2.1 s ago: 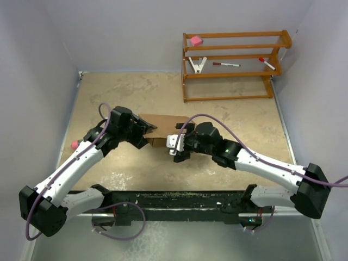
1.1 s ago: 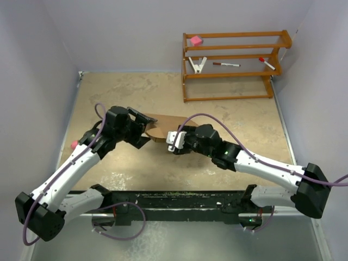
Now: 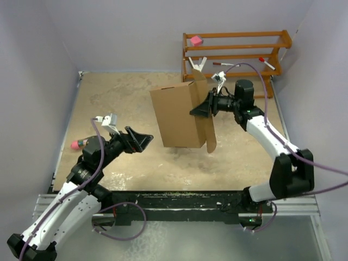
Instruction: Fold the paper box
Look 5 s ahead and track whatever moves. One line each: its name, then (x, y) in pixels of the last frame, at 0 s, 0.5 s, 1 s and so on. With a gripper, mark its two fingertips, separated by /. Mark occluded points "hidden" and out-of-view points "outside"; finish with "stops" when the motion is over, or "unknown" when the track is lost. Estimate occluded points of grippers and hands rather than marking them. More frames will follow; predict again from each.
brown cardboard box: (183, 114) (183, 122) (184, 129) (184, 136) (184, 136) (184, 136) (177, 137) (173, 138) (173, 138) (171, 136) (171, 135)
robot's left gripper: (139, 135)/(152, 135) (143, 138)/(156, 137) (144, 141)/(158, 140) (145, 142)/(159, 140) (145, 138)/(160, 137) (149, 136)/(164, 135) (145, 136)/(161, 136) (136, 139)/(152, 139) (143, 135)/(159, 136) (151, 123)/(164, 123) (142, 106)/(158, 108)
robot's right gripper: (190, 111)/(194, 108) (190, 119)/(193, 123) (190, 121)/(193, 126) (191, 125)/(198, 132) (201, 118)/(213, 120) (209, 120)/(209, 119) (188, 134)/(188, 133) (188, 137)/(189, 134) (193, 148)/(193, 148) (184, 148)/(184, 144) (194, 166)/(187, 150)

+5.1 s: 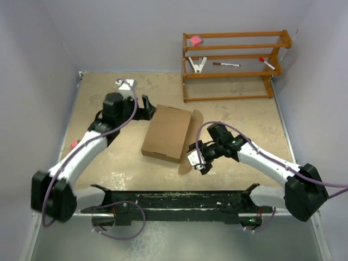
robot's left gripper: (140, 107)/(156, 109) (136, 133)/(151, 133) (139, 136)/(154, 135) (142, 141)/(155, 140) stops
robot's right gripper: (194, 168)/(187, 153) (189, 176)/(181, 165) (187, 174)/(181, 166) (186, 170)/(184, 166) (187, 159)/(187, 159) (187, 160)/(187, 159) (187, 162)/(186, 159) (186, 158)/(186, 158) stops

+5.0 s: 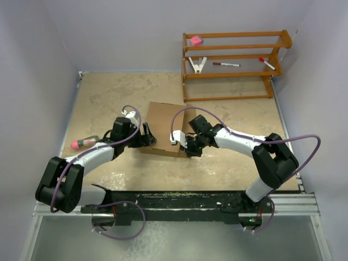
robot's right gripper: (187, 156)/(187, 156) (186, 156)/(186, 156) (185, 157)/(185, 157) (184, 156)/(184, 156) (184, 157)/(184, 157) (185, 157)/(185, 157) (185, 157)/(185, 157) (184, 157)/(184, 157) (183, 158)/(183, 158) (182, 159)/(182, 159) (181, 160)/(181, 160)

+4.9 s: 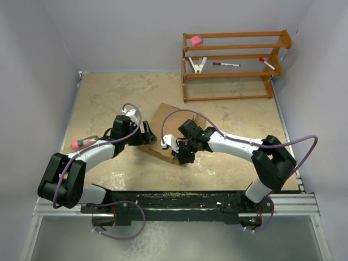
brown cardboard box: (172, 133) (171, 133) (170, 132) (170, 132) (170, 132) (167, 131) stops
robot's left gripper: (144, 140)/(157, 139) (143, 139)/(156, 137) (143, 140)/(157, 137) (143, 139)/(157, 137) (143, 139)/(157, 136) (141, 141)/(155, 138) (140, 146)/(154, 143) (140, 145)/(153, 141) stops
robot's right gripper: (180, 162)/(180, 162) (182, 155)/(182, 155) (180, 160)/(180, 160) (180, 160)/(180, 160) (179, 161)/(179, 161) (183, 155)/(183, 155) (183, 155)/(183, 155) (183, 155)/(183, 155) (182, 155)/(182, 155) (183, 155)/(183, 155) (185, 156)/(185, 155)

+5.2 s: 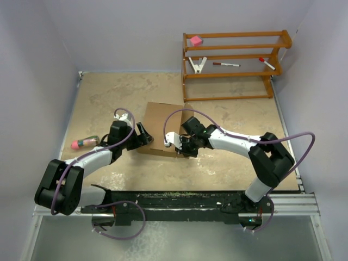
brown cardboard box: (166, 130) (166, 130) (166, 130) (167, 130) (168, 130) (168, 130) (168, 130) (168, 130) (168, 130) (172, 132) (188, 131)
robot's left gripper: (141, 143)/(153, 139) (141, 143)/(153, 139) (141, 143)/(153, 139) (142, 143)/(153, 139) (143, 143)/(155, 140) (139, 142)/(154, 138) (132, 138)/(146, 135) (141, 166)/(153, 162) (143, 162)/(152, 159) (141, 155)/(150, 153) (148, 142)/(157, 142)
robot's right gripper: (185, 155)/(185, 155) (183, 155)/(183, 155) (182, 155)/(182, 155) (181, 156)/(181, 156) (178, 156)/(178, 156) (186, 148)/(186, 140) (194, 99)/(194, 99) (189, 101)/(189, 101) (185, 104)/(185, 104) (190, 111)/(190, 111) (197, 133)/(197, 133)

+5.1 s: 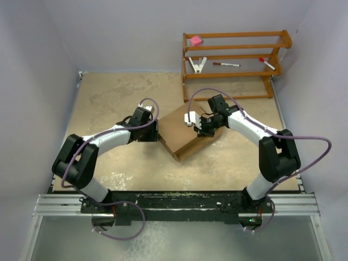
brown cardboard box: (190, 130) (194, 127) (194, 127) (194, 127) (191, 130) (182, 135) (182, 138) (182, 138) (184, 137) (187, 135) (189, 133)
robot's left gripper: (150, 139)/(159, 139) (147, 124)/(160, 123) (155, 137)/(167, 134) (161, 125)/(173, 122) (160, 117)/(172, 116) (157, 115)/(169, 114) (167, 111)/(177, 111) (165, 95)/(175, 97) (167, 145)/(173, 145) (168, 144)/(171, 144) (173, 138)/(176, 138)
robot's right gripper: (198, 136)/(198, 136) (216, 117)/(223, 107) (216, 120)/(222, 116) (216, 123)/(220, 121) (214, 134)/(217, 130) (206, 150)/(207, 144) (201, 152)/(199, 143) (201, 147)/(199, 134) (217, 118)/(222, 114) (224, 115)/(224, 115) (223, 123)/(223, 123)

